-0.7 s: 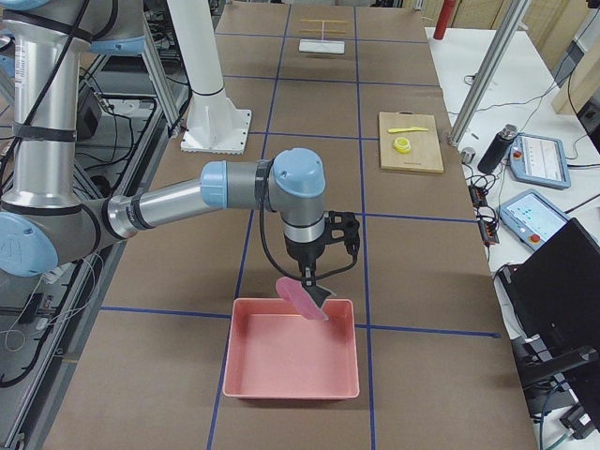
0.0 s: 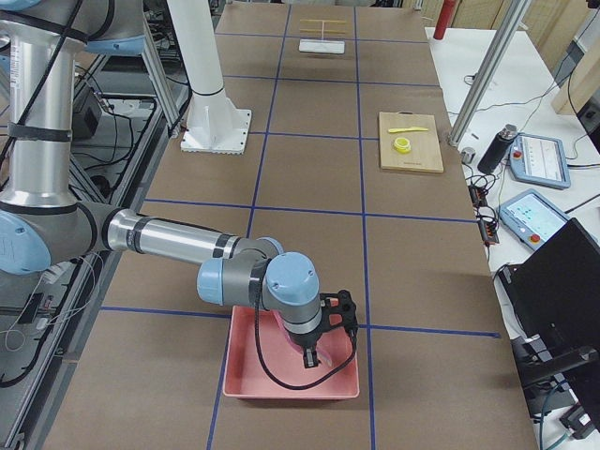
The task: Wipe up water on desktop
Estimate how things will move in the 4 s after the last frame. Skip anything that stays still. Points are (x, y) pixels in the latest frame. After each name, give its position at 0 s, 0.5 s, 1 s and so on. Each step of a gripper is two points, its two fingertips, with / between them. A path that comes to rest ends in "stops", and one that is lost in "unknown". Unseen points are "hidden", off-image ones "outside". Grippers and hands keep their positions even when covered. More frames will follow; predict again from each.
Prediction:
robot's right gripper: (311, 350)/(311, 350) (319, 340)/(319, 341) (323, 315)/(328, 342) (322, 307)/(327, 343) (324, 322)/(327, 357) (330, 323)/(332, 359) (330, 322)/(332, 358) (326, 328)/(330, 364) (323, 330)/(328, 366)

